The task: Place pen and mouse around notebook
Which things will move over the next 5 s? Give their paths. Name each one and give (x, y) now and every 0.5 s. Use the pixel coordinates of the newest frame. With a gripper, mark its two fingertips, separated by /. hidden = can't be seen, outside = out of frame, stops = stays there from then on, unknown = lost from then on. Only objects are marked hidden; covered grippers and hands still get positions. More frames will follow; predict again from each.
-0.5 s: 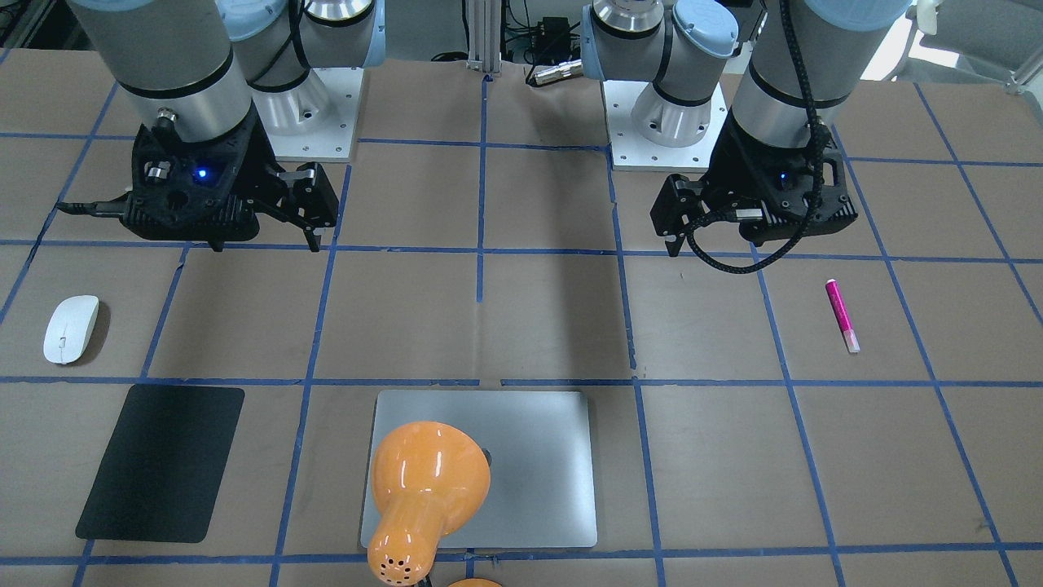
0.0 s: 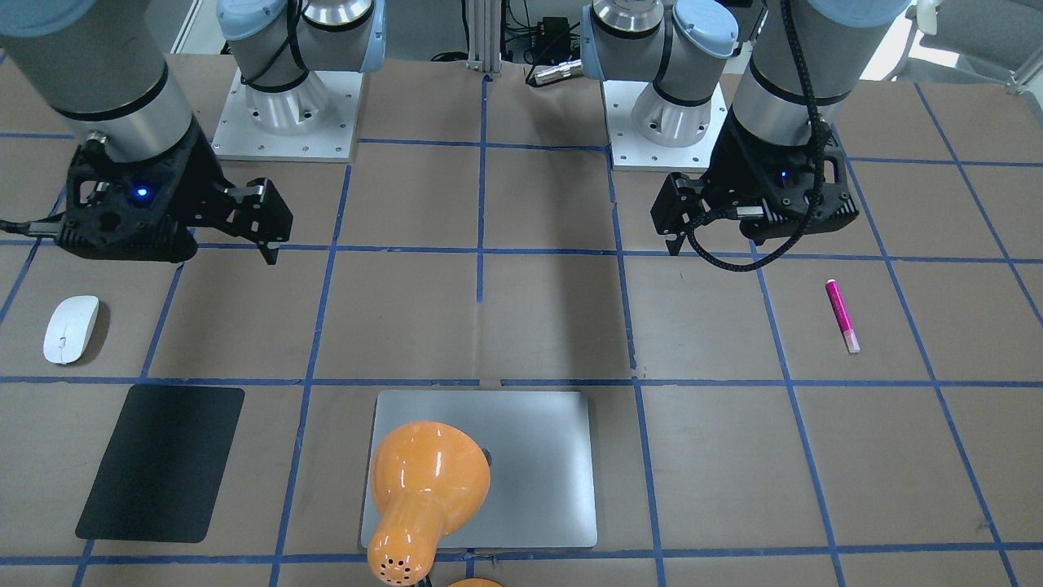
white computer mouse: (72, 328) (72, 328) (72, 328) (72, 328) (58, 334) (44, 341) (63, 366) (140, 423) (163, 448) stops
pink pen: (841, 315) (841, 315) (841, 315) (841, 315) (841, 313) (841, 312) (821, 313) (745, 317) (636, 321) (563, 318) (519, 316)
robot's left gripper: (748, 241)/(672, 249) (806, 227)/(733, 240) (897, 267)/(837, 275) (882, 312)/(829, 312) (861, 321)/(817, 319) (844, 323)/(832, 323) (834, 318)/(825, 320) (762, 322)/(754, 327) (648, 323)/(643, 331) (542, 317)/(539, 326) (495, 308)/(492, 317)
robot's right gripper: (239, 264)/(153, 262) (141, 299)/(69, 296) (120, 318)/(57, 322) (105, 322)/(42, 328) (102, 323)/(39, 329) (95, 331)/(52, 335) (74, 355)/(28, 359) (174, 427)/(129, 426) (195, 455)/(146, 452) (180, 432)/(107, 428) (215, 350)/(128, 352)

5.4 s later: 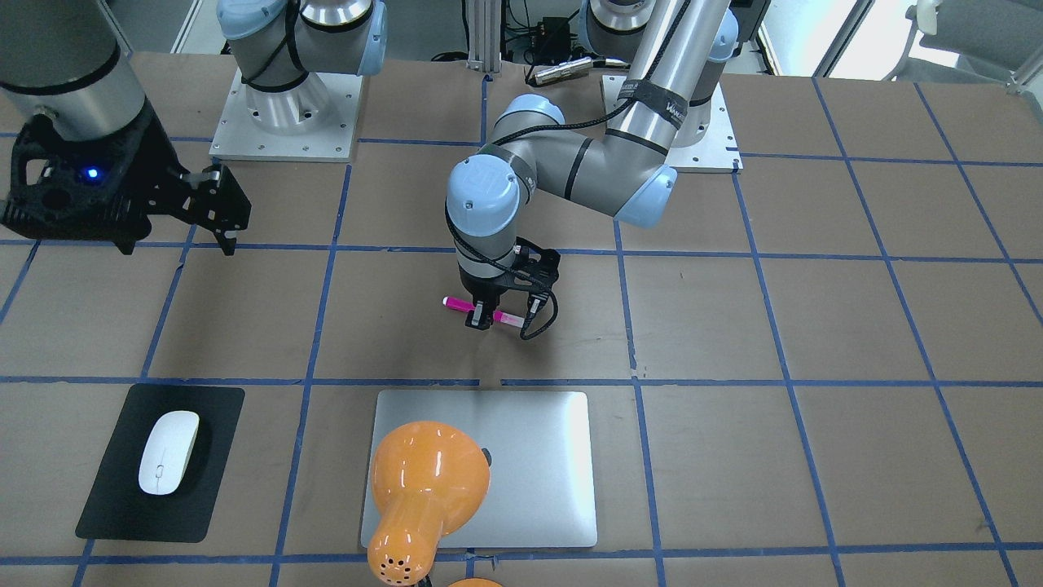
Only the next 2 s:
robot's left gripper: (493, 304)/(489, 317) (522, 269)/(495, 316) (650, 215)/(590, 241) (733, 203)/(659, 208) (741, 203)/(666, 207)
robot's right gripper: (232, 248)/(140, 248) (283, 214)/(197, 214) stops

